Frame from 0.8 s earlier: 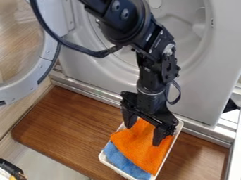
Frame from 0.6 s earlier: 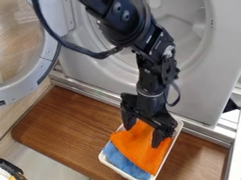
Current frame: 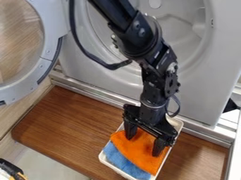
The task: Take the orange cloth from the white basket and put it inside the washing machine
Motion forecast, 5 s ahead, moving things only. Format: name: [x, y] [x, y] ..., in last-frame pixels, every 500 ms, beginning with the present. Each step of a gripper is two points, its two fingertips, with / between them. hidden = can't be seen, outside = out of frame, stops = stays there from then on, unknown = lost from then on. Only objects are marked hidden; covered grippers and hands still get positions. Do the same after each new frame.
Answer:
orange cloth: [144, 144] [144, 147] [144, 147] [142, 149] [141, 151] [142, 150] [149, 135] [151, 87] [153, 56] [155, 52] [149, 58]
black robot gripper: [129, 139]/[155, 156] [138, 143]/[148, 150] [140, 145]/[145, 148] [136, 147]/[147, 153] [133, 148]/[150, 158] [135, 147]/[146, 155] [142, 130]/[148, 134] [144, 83]/[150, 87] [145, 54]/[151, 57] [147, 52]/[153, 55] [136, 39]/[156, 44]

